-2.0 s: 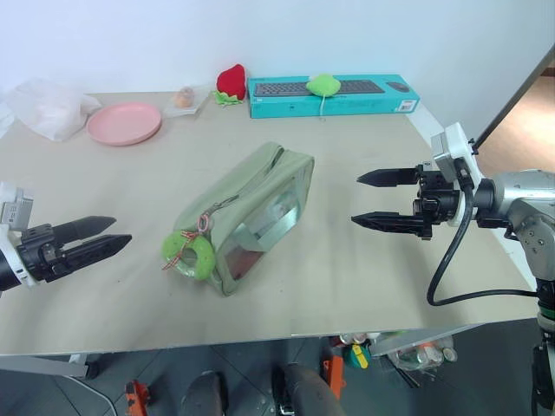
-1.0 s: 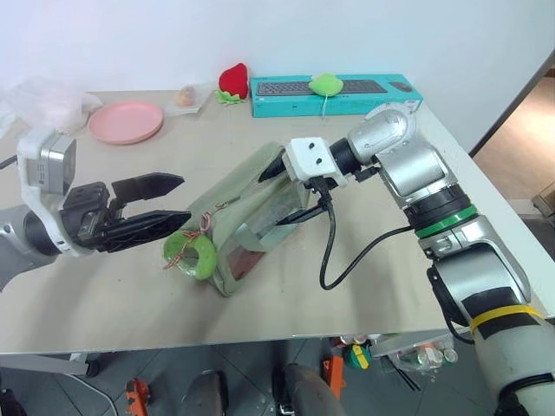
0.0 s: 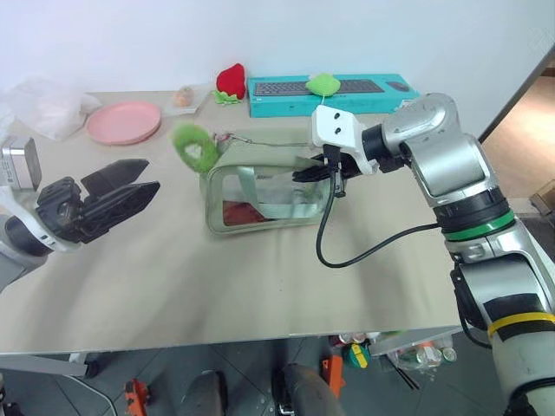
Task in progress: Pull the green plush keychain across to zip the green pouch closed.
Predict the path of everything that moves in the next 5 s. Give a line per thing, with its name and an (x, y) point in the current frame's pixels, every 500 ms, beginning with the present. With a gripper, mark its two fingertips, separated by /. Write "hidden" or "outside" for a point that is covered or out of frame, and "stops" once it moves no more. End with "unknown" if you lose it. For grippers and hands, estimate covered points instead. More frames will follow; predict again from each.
green zip pouch: (269, 180) (245, 189) (234, 195) (234, 195) (234, 195) (236, 197) stops
green plush ring keychain: (195, 147) (169, 155) (155, 166) (154, 166) (154, 167) (156, 167) (158, 163) (159, 159) (199, 146) (216, 156) (211, 155)
left gripper: (149, 162)/(160, 184) (154, 159)/(164, 181) (159, 164)/(169, 189) (172, 176)/(182, 207) (142, 162)/(156, 188) (116, 177)/(131, 184) (132, 168)/(143, 173) (147, 158)/(154, 161) (193, 139)/(197, 141) (203, 145)/(217, 149) (137, 152)/(142, 155)
right gripper: (293, 173)/(292, 179) (265, 178)/(259, 194) (276, 172)/(267, 204) (328, 168)/(324, 198) (302, 179)/(296, 205) (299, 196)/(295, 200) stops

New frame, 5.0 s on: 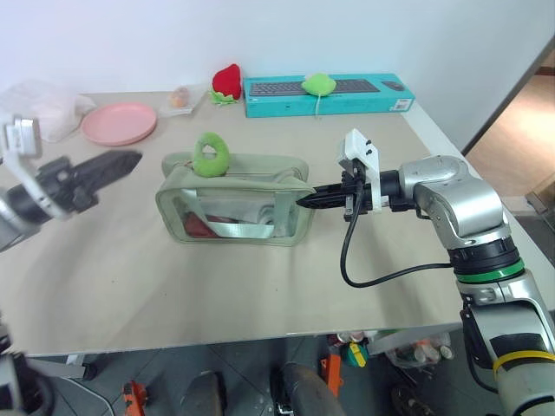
green zip pouch: (238, 199) (238, 199) (240, 202) (249, 203) (259, 205) stops
green plush ring keychain: (211, 155) (211, 155) (211, 159) (218, 162) (229, 165) (232, 166) (232, 166) (232, 166) (232, 166) (228, 169) (228, 171)
left gripper: (137, 152)/(142, 155) (154, 207)/(163, 217) (174, 207)/(179, 211) (189, 205)/(193, 208) (199, 209)/(203, 211) (202, 210)/(205, 212) stops
right gripper: (299, 199)/(296, 203) (300, 199)/(297, 203) (303, 199)/(300, 202) (307, 168)/(303, 178) (292, 134)/(288, 155) (258, 151)/(256, 174) (261, 151)/(259, 174) (261, 140)/(259, 158) (255, 147)/(251, 157) (250, 159)/(247, 170) (258, 156)/(254, 167)

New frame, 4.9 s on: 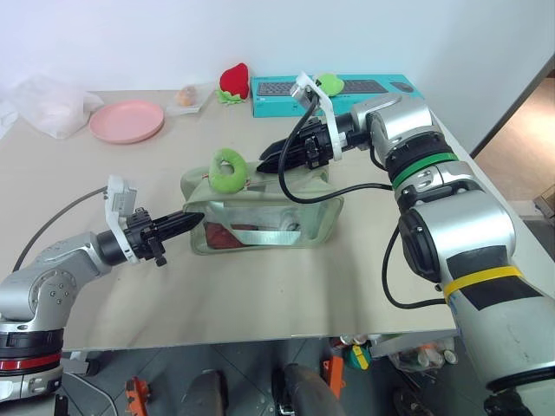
right gripper: (259, 158)/(256, 169) (252, 147)/(249, 157) (234, 152)/(230, 164) (225, 154)/(223, 161) (236, 138)/(235, 144) (268, 162)/(270, 173) (265, 158)/(268, 171) (261, 151)/(263, 165) (263, 148)/(264, 157) (262, 156)/(262, 161) (259, 153)/(258, 162)

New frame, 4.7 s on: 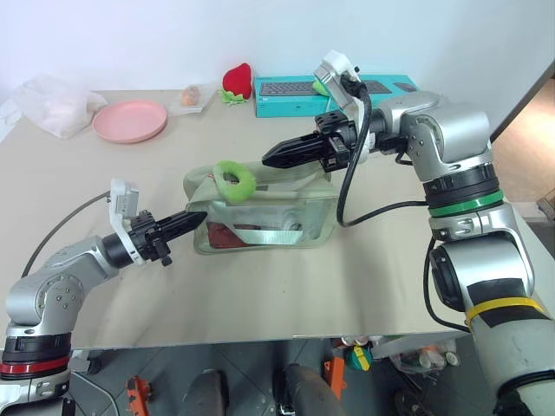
green zip pouch: (262, 206) (262, 206) (262, 206) (263, 206) (265, 206) (266, 206) (266, 206) (266, 206) (268, 206) (271, 210) (273, 216)
green plush ring keychain: (232, 180) (232, 180) (232, 180) (232, 180) (231, 181) (231, 181) (230, 183) (232, 184) (250, 139) (304, 189) (352, 250)
left gripper: (205, 211)/(208, 214) (205, 211)/(209, 214) (206, 211)/(210, 213) (207, 211)/(210, 213) (208, 211)/(211, 214) (208, 211)/(212, 214) (208, 211)/(212, 214) (208, 211)/(212, 214) (209, 211)/(212, 214) (213, 214)/(216, 216) (215, 217)/(219, 219)
right gripper: (262, 159)/(262, 163) (256, 150)/(255, 162) (251, 141)/(248, 161) (243, 147)/(241, 170) (235, 149)/(232, 173) (231, 151)/(226, 178) (230, 159)/(225, 192) (227, 174)/(225, 180) (247, 127)/(245, 132) (303, 176)/(302, 182) (352, 233)/(353, 241)

